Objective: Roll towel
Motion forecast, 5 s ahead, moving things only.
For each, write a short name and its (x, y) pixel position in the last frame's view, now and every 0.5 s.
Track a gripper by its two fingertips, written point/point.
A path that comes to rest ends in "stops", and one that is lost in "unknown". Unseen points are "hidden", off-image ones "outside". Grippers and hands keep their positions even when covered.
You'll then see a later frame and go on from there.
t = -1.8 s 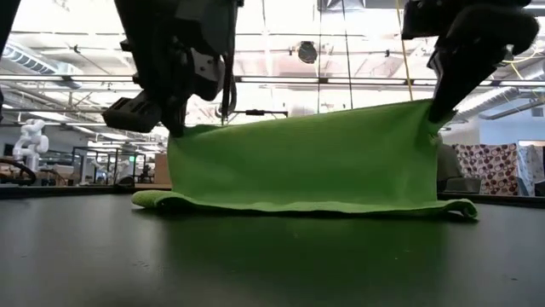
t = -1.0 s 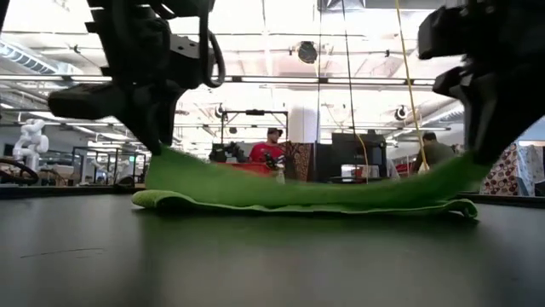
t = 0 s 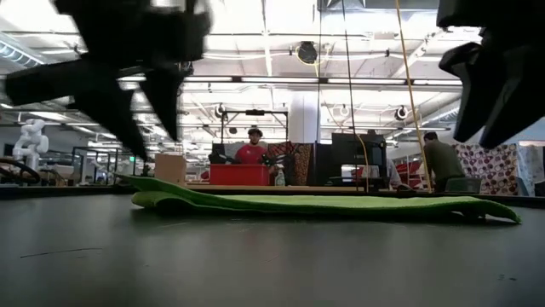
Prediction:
green towel: (318, 204) (318, 204) (318, 204) (314, 204) (302, 200) (329, 186) (377, 178) (425, 170) (461, 189) (462, 192) (462, 194)
left gripper: (146, 161)/(175, 142) (218, 172)/(235, 158) (291, 183)/(295, 175) (340, 194)/(335, 190) (333, 199)/(329, 195) (319, 175)/(316, 171) (294, 113)/(295, 107) (269, 51)/(273, 43) (299, 90)/(303, 81) (346, 145)/(342, 145) (370, 162)/(352, 179)
right gripper: (486, 151)/(459, 142) (477, 167)/(458, 159) (467, 183)/(456, 177) (457, 202)/(451, 197) (432, 202)/(425, 198) (437, 147)/(427, 143) (467, 122)/(439, 124) (496, 97)/(451, 104) (505, 97)/(499, 87) (530, 107)/(525, 101) outside

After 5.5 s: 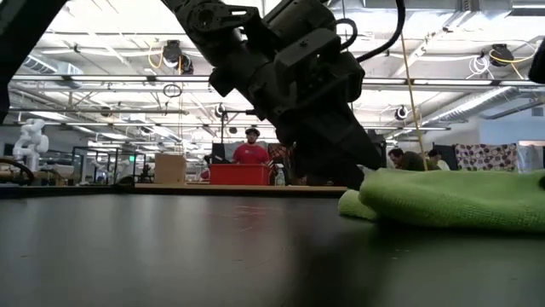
green towel: (462, 199) (464, 192) (464, 179) (453, 161) (410, 133) (358, 104) (339, 115) (342, 153) (347, 171) (353, 185) (359, 199)
left gripper: (381, 168)/(363, 188) (377, 177)/(368, 184) (380, 167)/(368, 179) (376, 144)/(365, 153) (340, 91)/(334, 95) (297, 30)/(296, 29) (276, 52)/(278, 48) (270, 130)/(274, 125) (268, 163)/(273, 157) (267, 185)/(273, 179) (267, 207)/(272, 201)
right gripper: (543, 184)/(535, 79) (517, 180)/(538, 131) (513, 153)/(531, 106) (499, 107)/(510, 87) outside outside outside (381, 131)/(377, 125) (403, 147)/(392, 139) (432, 168)/(411, 158) (460, 188)/(430, 177)

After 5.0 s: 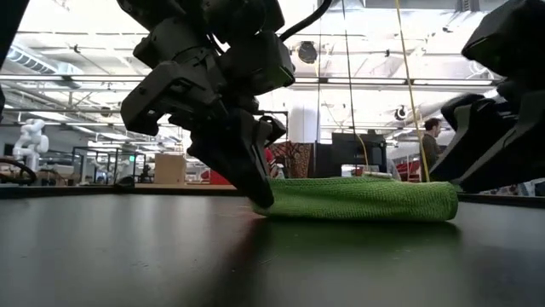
green towel: (359, 199) (353, 206) (360, 210) (374, 211) (381, 211) (374, 207) (367, 208) (364, 208) stops
left gripper: (267, 207)/(272, 201) (229, 179)/(271, 178) (245, 177)/(287, 177) (296, 193)/(316, 191) (327, 204)/(334, 200) (328, 205)/(334, 202) (317, 204)/(324, 200) (284, 198)/(306, 193) (237, 199)/(272, 192) (197, 150)/(242, 145) (199, 168)/(239, 155)
right gripper: (460, 188)/(430, 177) (425, 169)/(406, 161) (404, 174)/(389, 167) (391, 194)/(378, 187) (425, 210)/(410, 192) (528, 219)/(508, 173) (501, 158)/(490, 139) (501, 206)/(455, 177) (477, 209)/(441, 180) (476, 203)/(443, 177) (473, 175)/(444, 155)

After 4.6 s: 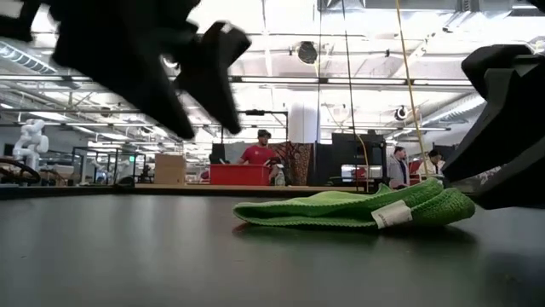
green towel: (361, 208) (361, 208) (361, 208) (365, 209) (363, 210) (366, 210) (379, 207) (390, 205) (388, 204) (388, 208) (401, 211)
left gripper: (190, 138)/(237, 133) (202, 176)/(240, 160) (214, 213)/(244, 187) (232, 226)/(260, 199) (247, 225)/(272, 199) (252, 223)/(275, 199) (255, 223)/(278, 199) (263, 223)/(282, 199) (301, 224)/(298, 198) (295, 228)/(290, 198) (292, 228)/(287, 199)
right gripper: (477, 203)/(444, 177) (473, 168)/(444, 150) (468, 134)/(444, 124) (445, 183)/(419, 163) (444, 217)/(421, 186) (434, 228)/(429, 195) (439, 216)/(438, 196) (443, 206)/(446, 197) (442, 206)/(446, 197) (448, 214)/(454, 202) (482, 218)/(488, 195)

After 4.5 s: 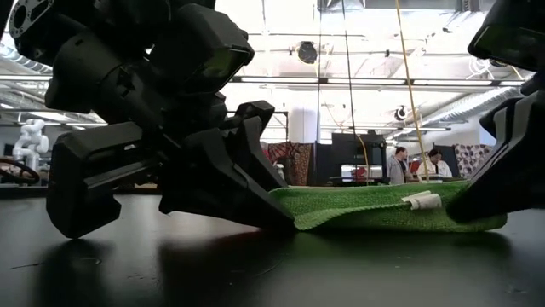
green towel: (388, 208) (401, 211) (414, 213) (426, 211) (427, 214) (427, 214) (430, 209) (431, 206) (430, 210) (425, 213) (423, 216)
left gripper: (295, 228)/(290, 198) (292, 228)/(287, 199) (290, 228)/(283, 199) (305, 201)/(247, 212) (302, 200)/(234, 214) (305, 197)/(227, 214) (312, 191)/(223, 214) (315, 187)/(221, 215) (312, 187)/(221, 215) (294, 195)/(220, 214) (277, 189)/(254, 190)
right gripper: (448, 214)/(454, 202) (482, 218)/(488, 195) (516, 222)/(523, 187) (543, 200)/(543, 162) (543, 200)/(543, 162) outside outside outside (543, 237)/(500, 200) (533, 244)/(508, 214) (537, 244)/(521, 218)

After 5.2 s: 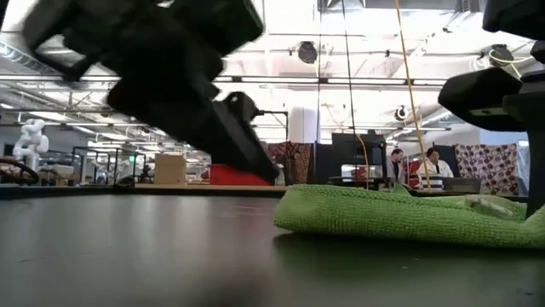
green towel: (424, 217) (421, 216) (418, 215) (418, 214) (419, 212) (409, 212) (393, 210) (368, 207) (342, 204) (317, 201) (316, 201)
left gripper: (272, 182)/(278, 175) (277, 208)/(290, 183) (281, 234)/(302, 191) (292, 235)/(303, 197) (304, 231)/(301, 203) (285, 230)/(285, 205) (278, 229)/(274, 205) (272, 222)/(269, 200) (265, 216)/(264, 196) (258, 210)/(259, 192) (257, 210)/(258, 191)
right gripper: (543, 244)/(527, 220) (542, 237)/(525, 209) (540, 230)/(522, 198) (542, 212)/(519, 189) (543, 192)/(516, 179) (416, 173)/(410, 168) (375, 191)/(369, 187) (355, 188)/(349, 184) (335, 184)/(330, 181) (315, 181)/(310, 177) (350, 190)/(339, 177)

